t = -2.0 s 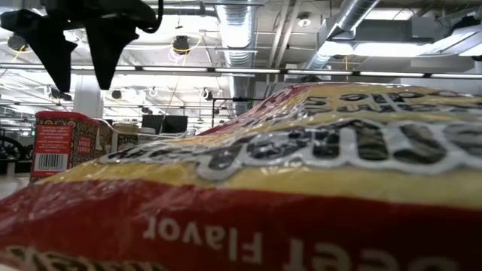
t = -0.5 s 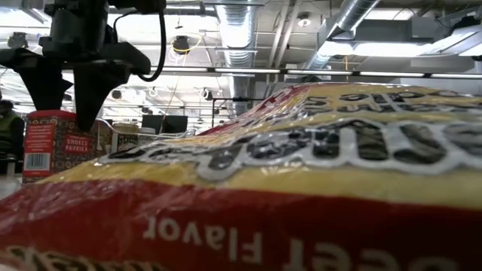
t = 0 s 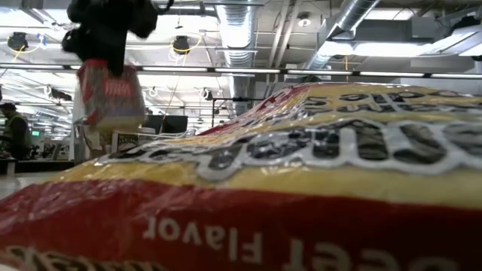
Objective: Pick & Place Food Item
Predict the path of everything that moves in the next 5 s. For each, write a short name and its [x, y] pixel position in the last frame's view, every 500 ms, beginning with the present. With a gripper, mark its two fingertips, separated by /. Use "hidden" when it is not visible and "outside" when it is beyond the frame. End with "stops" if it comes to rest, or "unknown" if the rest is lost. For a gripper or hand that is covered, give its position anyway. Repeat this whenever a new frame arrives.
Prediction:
red smoked paprika tin: [111, 96] [135, 83] [151, 102] [158, 118] [166, 135] [167, 147] hidden hidden hidden hidden hidden
robot's left gripper: [105, 89]/[115, 79] [131, 74]/[135, 71] [149, 90]/[153, 91] [164, 108]/[168, 110] [169, 125]/[174, 127] [167, 137]/[172, 140] [167, 131]/[172, 139] [177, 118]/[178, 118] [163, 145]/[163, 145] [160, 153]/[160, 153] [159, 126]/[159, 126]

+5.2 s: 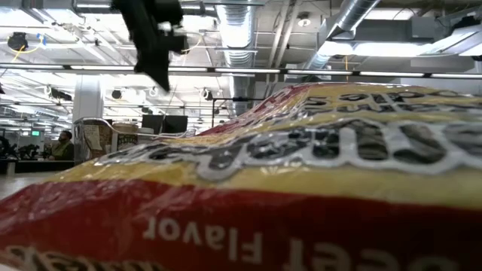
robot's left gripper: [167, 95]/[167, 95] outside outside outside outside outside outside stops
robot's right gripper: outside outside/[308, 16] [449, 72]/[422, 112] outside [344, 16]/[328, 31] [367, 15]/[346, 42] [432, 82]/[385, 107] [432, 120]/[399, 140] [464, 160]/[424, 173] [448, 161]/[425, 170] [441, 166]/[441, 166]

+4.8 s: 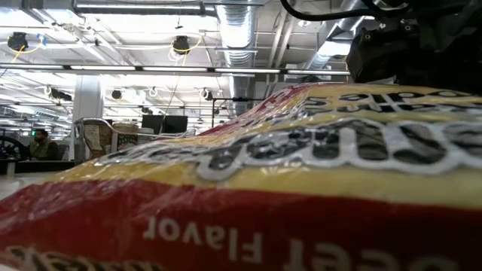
roast beef ramen packet: hidden hidden [412, 102] [413, 85] [399, 63] [386, 42] [369, 34] [350, 35] [331, 36] [319, 37] [311, 37]
robot's left gripper: outside outside outside outside outside [303, 10]/outside [304, 1]/outside [303, 0]/outside [297, 1]/outside outside [288, 11]/[287, 11]
robot's right gripper: [444, 165]/[442, 165] [409, 122]/[409, 122] [414, 41]/[414, 41] [390, 48]/[390, 48] [375, 23]/[375, 23] outside outside outside outside outside outside

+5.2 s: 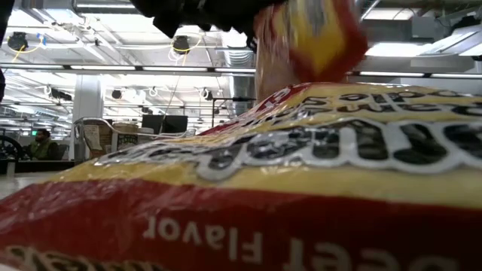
roast beef ramen packet: [307, 36] [313, 4] [320, 8] [311, 7] [299, 4] [301, 2] [325, 3] [381, 10] [410, 34] [408, 45] [403, 69]
robot's right gripper: outside outside outside outside outside outside outside outside outside [404, 11]/[404, 11] [400, 38]/[400, 38]

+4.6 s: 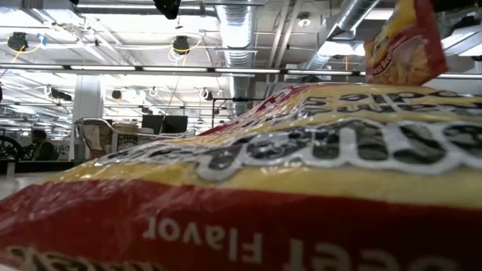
roast beef ramen packet: [406, 47] [403, 75] [404, 96] [408, 108] [412, 118] hidden hidden hidden hidden hidden hidden
robot's right gripper: [400, 17]/[400, 17] [400, 46]/[400, 46] [401, 74]/[401, 74] [394, 76]/[394, 76] [403, 82]/[403, 82] [405, 101]/[405, 101] [399, 115]/[399, 115] [385, 101]/[382, 99] [369, 68]/[360, 64] [411, 11]/[383, 38] outside/[459, 179]

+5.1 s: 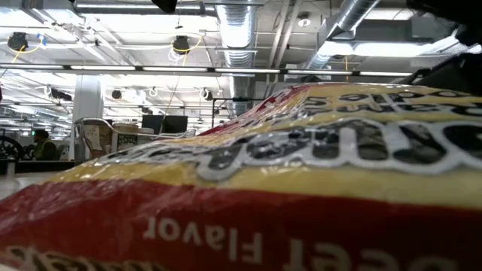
beef flavor ramen packet: [286, 188] [286, 188] [286, 188] [292, 183] [338, 105] [376, 39] [379, 30] [378, 56] [379, 69] [375, 79] [379, 87]
robot's right gripper: outside/[457, 182] outside/[440, 157] outside/[430, 156] [471, 140]/[467, 140] [417, 18]/[416, 18] outside outside [381, 14]/[381, 14] [390, 33]/[390, 33] [378, 42]/[378, 42] [383, 53]/[383, 53]

